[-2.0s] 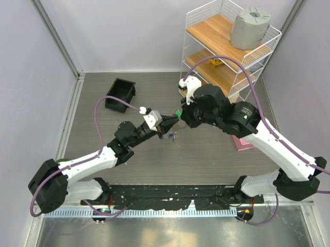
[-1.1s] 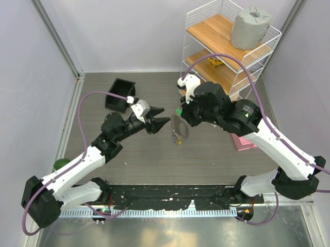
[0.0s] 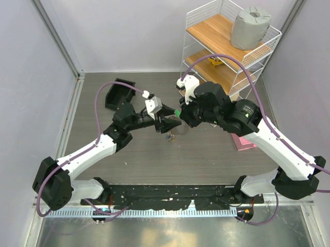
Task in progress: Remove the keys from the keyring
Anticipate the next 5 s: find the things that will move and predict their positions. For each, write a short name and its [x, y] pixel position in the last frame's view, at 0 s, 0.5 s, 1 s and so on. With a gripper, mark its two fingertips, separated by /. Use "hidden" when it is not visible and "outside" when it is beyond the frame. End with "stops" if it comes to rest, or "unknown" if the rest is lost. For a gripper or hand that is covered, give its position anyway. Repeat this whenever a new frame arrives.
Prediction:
large keyring with blue and yellow tagged keys: [177, 129] [180, 131] [180, 132] [179, 132] [176, 132] [173, 132] [173, 137] [174, 147] [174, 151] [174, 153] [174, 154]
key with green tag: [177, 113] [177, 114] [178, 115] [178, 116] [177, 118] [175, 120] [176, 125] [178, 136] [178, 140] stops
robot's left gripper: [179, 113]/[182, 122] [180, 117]/[181, 121] [179, 122]/[179, 122] [176, 121]/[176, 121] [173, 121]/[173, 121] [171, 121]/[171, 121] [172, 127]/[172, 127] [173, 135]/[173, 135] [173, 138]/[173, 138] stops
robot's right gripper: [181, 116]/[182, 116] [182, 116]/[182, 116] [183, 116]/[184, 116] [183, 118]/[184, 117] [182, 120]/[182, 120] [180, 127]/[186, 123] [182, 133]/[186, 125] [172, 131]/[173, 126] [170, 133]/[170, 129] [169, 134]/[169, 133] [170, 135]/[170, 135]

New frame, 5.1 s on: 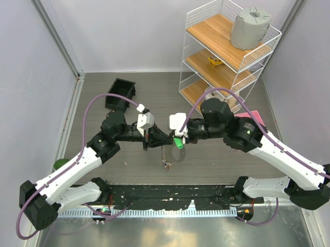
large keyring with blue and yellow tagged keys: [174, 154] [173, 154] [173, 154] [173, 153] [175, 150] [176, 150] [177, 150] [178, 149] [182, 143] [184, 135] [183, 132]
robot's left gripper: [173, 141]/[173, 141] [173, 141]/[173, 141] [172, 142]/[172, 142] [172, 140]/[172, 142] [174, 135]/[174, 143] [177, 132]/[177, 143] [179, 140]/[179, 141] [178, 141]/[178, 143] [178, 140]/[178, 143] [168, 125]/[172, 138] [155, 124]/[162, 133]
robot's right gripper: [170, 136]/[170, 135] [168, 137]/[168, 135] [168, 137]/[168, 133] [168, 135]/[168, 134] [170, 132]/[170, 132] [174, 132]/[174, 132] [175, 130]/[176, 130] [177, 132]/[177, 131] [178, 130]/[177, 130] [183, 121]/[183, 121] [190, 117]/[190, 117]

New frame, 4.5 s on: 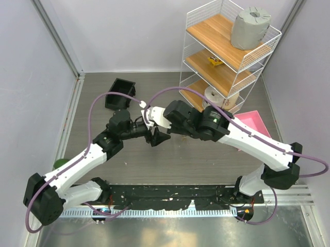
large keyring with blue and yellow tagged keys: [184, 135] [183, 132] [183, 128] [185, 126] [182, 125] [188, 121] [190, 128] [192, 131] [194, 131] stops
key with green tag: hidden hidden [188, 122] [186, 123] [189, 120] [191, 119] [194, 122] stops
robot's left gripper: [166, 124]/[171, 137] [155, 125]/[162, 135] [171, 130]/[179, 140] [173, 123]/[181, 132] [183, 127]/[192, 137] [185, 122]/[194, 132] [189, 121]/[195, 128] [192, 121]/[197, 127] [193, 123]/[197, 127] [190, 123]/[193, 127] [194, 119]/[199, 125]
robot's right gripper: [183, 121]/[183, 121] [191, 116]/[191, 116] [187, 115]/[187, 114] [188, 114]/[188, 114] [191, 112]/[191, 112] [194, 110]/[194, 110] [196, 114]/[196, 114] stops

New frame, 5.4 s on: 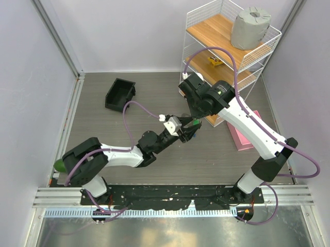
large keyring with blue and yellow tagged keys: [192, 126] [191, 129] [195, 131] [192, 131] [190, 129] [191, 126] [191, 127] [190, 131] [189, 134] [190, 133] [190, 131]
key with green tag: [196, 122] [196, 122] [197, 121] [196, 121] [194, 121] [190, 122] [188, 125] [191, 128] [192, 130] [192, 128] [191, 125]
robot's left gripper: [196, 118]/[201, 124] [197, 118]/[201, 124] [197, 121]/[201, 125] [198, 121]/[200, 123] [198, 121]/[198, 121] [192, 121]/[193, 122] [182, 122]/[187, 128] [181, 124]/[190, 137] [180, 119]/[192, 134] [189, 120]/[197, 133] [193, 126]/[193, 127]
robot's right gripper: [198, 115]/[198, 115] [198, 115]/[198, 115] [198, 113]/[198, 113] [197, 114]/[197, 114] [197, 115]/[197, 115] [196, 115]/[196, 115] [198, 120]/[198, 120] [197, 121]/[198, 121] stops

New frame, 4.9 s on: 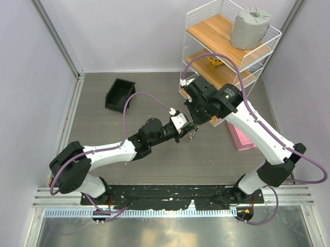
large keyring with blue and yellow tagged keys: [191, 131] [187, 135] [184, 136] [182, 134] [182, 136] [184, 138] [185, 136] [182, 142] [183, 140] [189, 142] [194, 145]
key with green tag: [191, 125] hidden hidden [178, 126] [179, 127] [180, 127] [179, 128] [178, 137] [180, 134] [182, 133] [184, 133]
robot's left gripper: [194, 126]/[194, 126] [188, 130]/[188, 131] [184, 132]/[184, 132] [180, 128]/[180, 128] [183, 129]/[183, 129] [184, 129]/[185, 129] [183, 128]/[183, 128] [181, 137]/[181, 137] [182, 136]/[182, 136] [190, 135]/[190, 135] [190, 135]/[190, 135]
robot's right gripper: [196, 122]/[196, 122] [193, 131]/[193, 130] [189, 138]/[197, 134] [188, 136]/[196, 133] [181, 123]/[188, 120] [181, 123]/[185, 122] [184, 123]/[184, 123] [182, 138]/[184, 138] [182, 138]/[189, 135] [185, 130]/[191, 127] [184, 128]/[187, 126]

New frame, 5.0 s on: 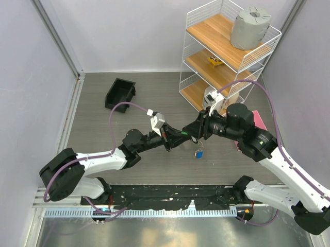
large keyring with blue and yellow tagged keys: [194, 145] [192, 144] [183, 138] [179, 138] [184, 144] [175, 138] [165, 121] [164, 116] [168, 114] [194, 135] [198, 140]
key with green tag: [185, 133] [184, 134] [179, 135] [176, 136] [180, 138] hidden hidden [161, 122] stops
robot's left gripper: [190, 136]/[191, 136] [190, 137]/[190, 137] [181, 134]/[181, 134] [178, 133]/[178, 134] [182, 137]/[183, 140] [173, 132]/[173, 133] [164, 114]/[164, 114] [154, 110]/[164, 116] [140, 109]/[154, 115] [135, 120]/[150, 124] [135, 127]/[149, 131]
robot's right gripper: [184, 128]/[187, 126] [184, 128]/[184, 128] [181, 129]/[182, 129] [183, 135]/[183, 135] [183, 129]/[183, 129] [177, 120]/[177, 120] [167, 103]/[168, 103] [167, 99]/[167, 99] [174, 102]/[174, 102] [201, 117]/[201, 117] [196, 129]/[196, 129]

